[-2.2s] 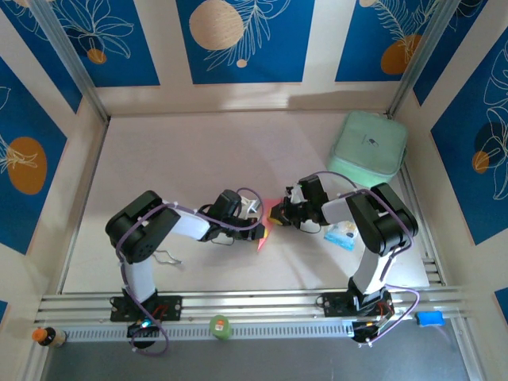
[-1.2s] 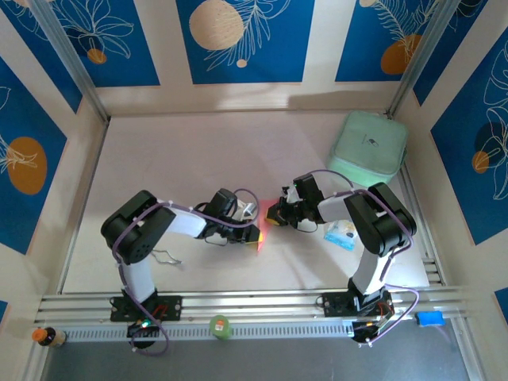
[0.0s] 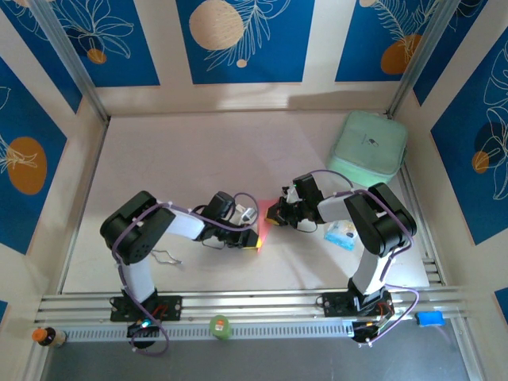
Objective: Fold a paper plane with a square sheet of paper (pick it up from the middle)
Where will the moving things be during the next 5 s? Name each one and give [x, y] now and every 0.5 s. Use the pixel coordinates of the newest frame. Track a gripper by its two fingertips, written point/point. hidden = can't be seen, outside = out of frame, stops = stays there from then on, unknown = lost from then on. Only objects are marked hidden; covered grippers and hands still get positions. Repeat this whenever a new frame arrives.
robot's left gripper: [260, 247]/[260, 247] [260, 248]/[260, 248] [258, 248]/[258, 248] [251, 241]/[253, 242] [260, 232]/[261, 232] [268, 233]/[268, 233] [268, 234]/[268, 234] [266, 237]/[266, 237] [258, 244]/[259, 244] [252, 249]/[253, 249] [258, 236]/[259, 236]

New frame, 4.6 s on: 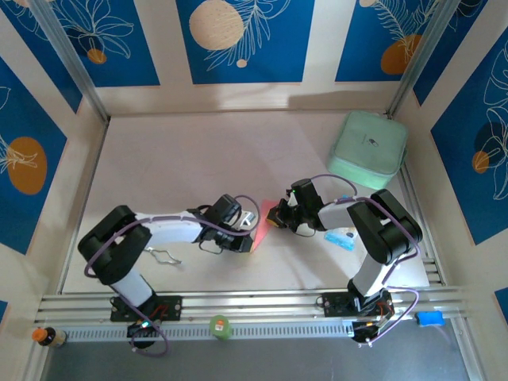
robot's left gripper: [251, 249]/[251, 249] [262, 233]/[263, 233] [270, 237]/[270, 237] [265, 244]/[266, 244] [253, 256]/[253, 256] [260, 238]/[260, 238] [268, 231]/[269, 231] [264, 236]/[264, 236] [261, 240]/[262, 240] stops
robot's right gripper: [269, 218]/[269, 219] [269, 218]/[269, 219] [270, 219]/[270, 219] [270, 219]/[271, 219] [271, 219]/[271, 219] [270, 219]/[271, 219] [271, 219]/[271, 219] [276, 221]/[276, 221] [272, 219]/[272, 219] [270, 222]/[270, 222] [281, 212]/[281, 212]

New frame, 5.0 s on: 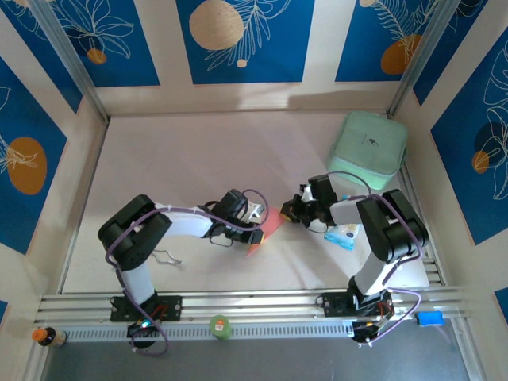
robot's left gripper: [261, 240]/[261, 241] [261, 241]/[261, 241] [260, 241]/[261, 241] [268, 231]/[268, 231] [272, 238]/[272, 238] [258, 249]/[258, 249] [254, 241]/[254, 241] [254, 245]/[255, 245] stops
robot's right gripper: [281, 212]/[281, 212] [284, 203]/[284, 204] [277, 220]/[277, 220] [278, 219]/[278, 219] [278, 219]/[278, 219] [278, 219]/[278, 219] [278, 219]/[278, 219] [278, 219]/[278, 219] [262, 232]/[262, 232] [270, 227]/[270, 227] [284, 216]/[284, 216]

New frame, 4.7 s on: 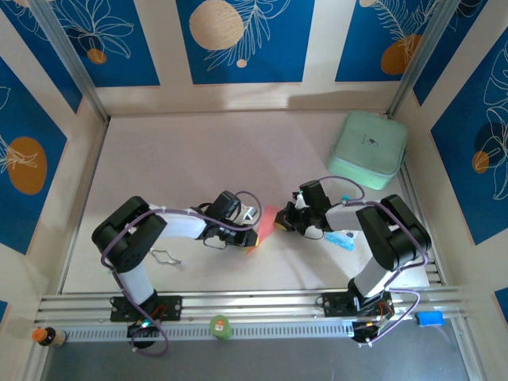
robot's left gripper: [257, 244]/[257, 245] [257, 244]/[257, 245] [256, 244]/[257, 244] [254, 239]/[257, 239] [244, 230]/[249, 230] [249, 234]/[254, 234] stops
robot's right gripper: [276, 222]/[276, 222] [289, 212]/[289, 213] [295, 205]/[295, 205] [290, 214]/[292, 216] [276, 227]/[280, 230] [275, 227]/[279, 230] [272, 230]/[277, 233] stops

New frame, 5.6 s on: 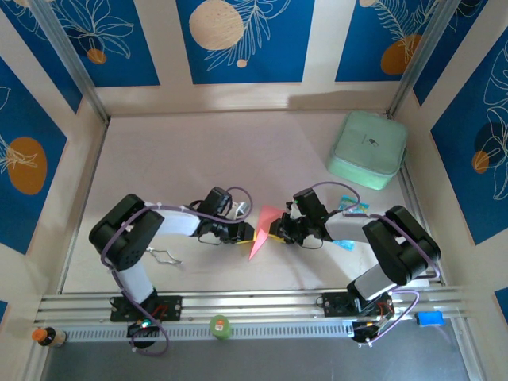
pink folded paper plane: [265, 225] [266, 225] [256, 222] [244, 218] [233, 214] [229, 217] [229, 219] [229, 220] [232, 220] stops
robot's left gripper: [252, 241]/[256, 240] [255, 241]/[257, 241] [258, 243]/[260, 242] [253, 235]/[253, 235] [228, 227]/[228, 227] [225, 231]/[226, 231] [226, 232]/[227, 233] stops

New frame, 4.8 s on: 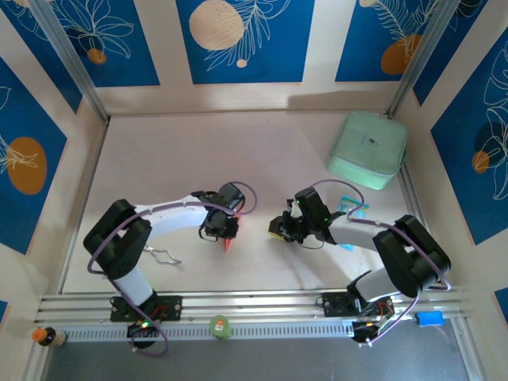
robot's left gripper: [226, 234]/[230, 234] [226, 235]/[230, 236] [228, 233]/[234, 234] [228, 233]/[237, 234] [228, 233]/[237, 234] [226, 232]/[236, 233] [223, 230]/[233, 230] [212, 220]/[227, 219] [157, 197]/[188, 195] [142, 189]/[172, 189] [147, 181]/[175, 181]
robot's right gripper: [269, 230]/[273, 232] [269, 230]/[273, 232] [269, 228]/[272, 230] [272, 229]/[276, 231] [274, 230]/[278, 232] [276, 227]/[280, 230] [277, 227]/[282, 230] [287, 212]/[296, 216] [319, 191]/[341, 192] [323, 180]/[344, 179] [321, 179]/[347, 178]

